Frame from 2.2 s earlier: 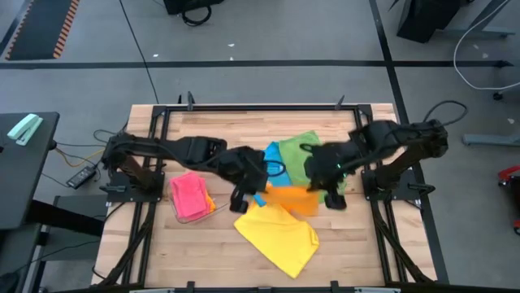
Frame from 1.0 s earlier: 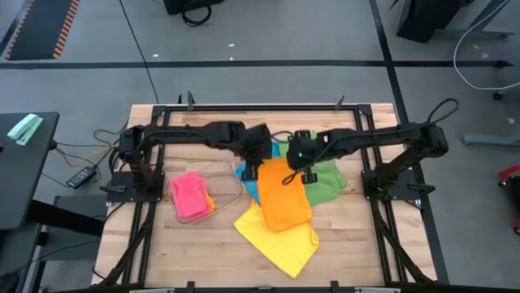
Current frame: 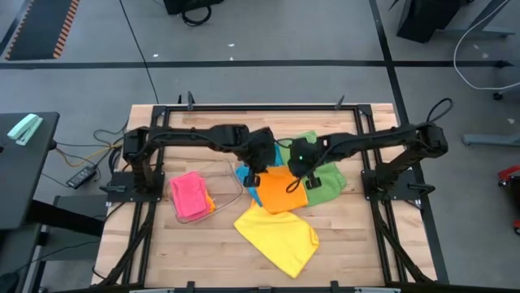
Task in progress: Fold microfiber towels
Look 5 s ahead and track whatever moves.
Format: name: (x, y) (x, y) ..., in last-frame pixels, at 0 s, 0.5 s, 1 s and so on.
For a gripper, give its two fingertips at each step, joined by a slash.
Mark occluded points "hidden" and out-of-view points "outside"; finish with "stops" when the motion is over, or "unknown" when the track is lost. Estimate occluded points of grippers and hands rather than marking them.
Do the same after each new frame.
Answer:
orange microfiber towel: (279, 188) (284, 194) (283, 197) (283, 198) stops
robot's left gripper: (267, 174)/(267, 175) (274, 202)/(274, 203) (274, 211)/(274, 212) (278, 206)/(276, 216) (267, 190)/(267, 198) (269, 185)/(269, 192) (259, 181)/(262, 191) (260, 190)/(260, 190) (261, 188)/(261, 189) (261, 190)/(261, 190) (258, 192)/(258, 193)
robot's right gripper: (296, 168)/(296, 168) (301, 187)/(300, 187) (301, 197)/(301, 196) (312, 206)/(307, 196) (304, 198)/(301, 187) (295, 183)/(294, 172) (296, 181)/(295, 172) (295, 180)/(293, 171) (286, 180)/(283, 171) (286, 182)/(283, 173) (289, 188)/(287, 180)

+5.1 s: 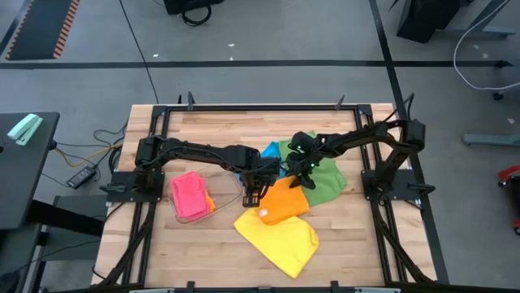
orange microfiber towel: (281, 200) (282, 189) (283, 165) (282, 158) (281, 182) (282, 197) (284, 200) stops
pink microfiber towel: (189, 196) (189, 196) (189, 196) (189, 196) (189, 196) (189, 196) (189, 196) (189, 196) (189, 197) (188, 203) (188, 208)
robot's left gripper: (258, 192)/(258, 193) (257, 187)/(257, 187) (266, 147)/(266, 147) (264, 166)/(264, 166) (265, 196)/(265, 196) (261, 215)/(261, 216) (265, 214)/(262, 222) (265, 188)/(258, 197) (268, 193)/(258, 197) (268, 197)/(260, 200) (256, 193)/(251, 198)
robot's right gripper: (290, 187)/(288, 181) (290, 179)/(290, 178) (293, 144)/(293, 142) (294, 159)/(294, 158) (295, 189)/(294, 188) (300, 209)/(299, 208) (309, 213)/(305, 205) (299, 203)/(297, 193) (296, 216)/(296, 206) (285, 219)/(286, 208) (264, 221)/(265, 211)

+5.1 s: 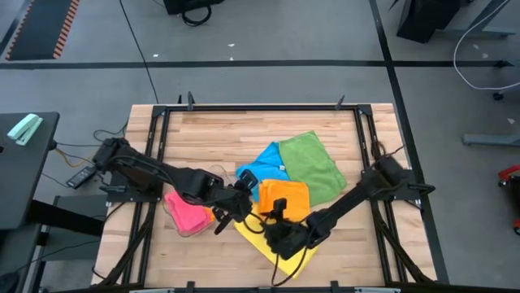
orange microfiber towel: (284, 202) (283, 208) (282, 214) (285, 218) (285, 219) (286, 220) (289, 225) (287, 231) stops
robot's left gripper: (253, 194)/(249, 199) (250, 196)/(246, 201) (250, 197)/(246, 202) (258, 223)/(253, 228) (276, 232)/(270, 249) (276, 231)/(271, 249) (273, 231)/(270, 244) (264, 250)/(264, 251) (262, 254)/(258, 261) (270, 241)/(268, 251) (268, 236)/(266, 243)
robot's right gripper: (260, 223)/(261, 213) (260, 218)/(260, 210) (260, 219)/(260, 219) (276, 244)/(276, 243) (275, 241)/(275, 241) (278, 245)/(278, 244) (281, 251)/(281, 250) (290, 260)/(290, 255) (293, 270)/(293, 262) (284, 255)/(286, 246) (284, 254)/(285, 245)

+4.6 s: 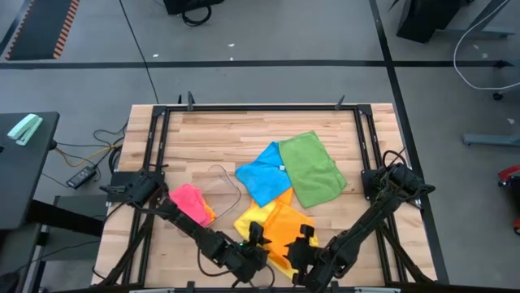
robot's left gripper: (271, 242)/(269, 252) (267, 236)/(265, 241) (258, 245)/(258, 245) (259, 240)/(259, 241) (252, 242)/(251, 242) (252, 241)/(250, 244) (254, 247)/(252, 252) (263, 242)/(260, 247) (283, 224)/(281, 229) (280, 218)/(279, 221) (275, 223)/(274, 225)
robot's right gripper: (284, 255)/(286, 246) (284, 254)/(285, 245) (284, 259)/(285, 250) (284, 259)/(285, 250) (283, 258)/(284, 248) (280, 258)/(282, 249) (279, 260)/(280, 251) (282, 264)/(283, 255) (282, 265)/(284, 256) (283, 265)/(284, 257) (284, 270)/(285, 261)

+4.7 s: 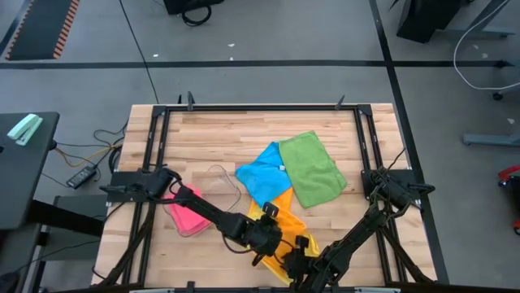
robot's left gripper: (278, 222)/(277, 224) (276, 226)/(275, 228) (283, 233)/(282, 235) (285, 217)/(284, 219) (285, 222)/(285, 223) (273, 250)/(270, 254) (263, 241)/(257, 246) (265, 241)/(260, 245) (266, 247)/(262, 250) (268, 239)/(264, 242) (270, 245)/(267, 248)
robot's right gripper: (283, 267)/(284, 258) (285, 267)/(287, 258) (294, 240)/(297, 233) (300, 239)/(303, 232) (305, 250)/(309, 243) (293, 258)/(296, 250) stops

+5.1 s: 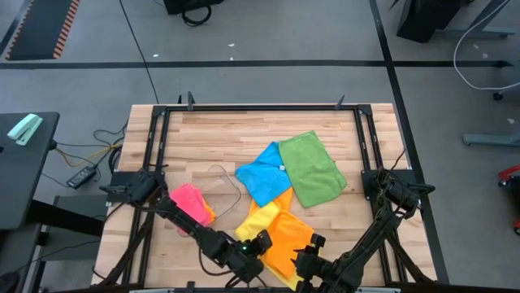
robot's left gripper: (270, 247)/(267, 250) (268, 253)/(267, 254) (265, 249)/(265, 249) (257, 250)/(256, 252) (257, 244)/(252, 252) (258, 250)/(252, 258) (262, 254)/(255, 259) (267, 254)/(261, 257) (266, 255)/(262, 258) (266, 253)/(261, 256) (267, 249)/(260, 253)
robot's right gripper: (292, 258)/(295, 250) (292, 258)/(294, 250) (290, 259)/(293, 250) (290, 259)/(293, 251) (287, 261)/(289, 253) (281, 276)/(281, 268) (281, 268)/(282, 260) stops

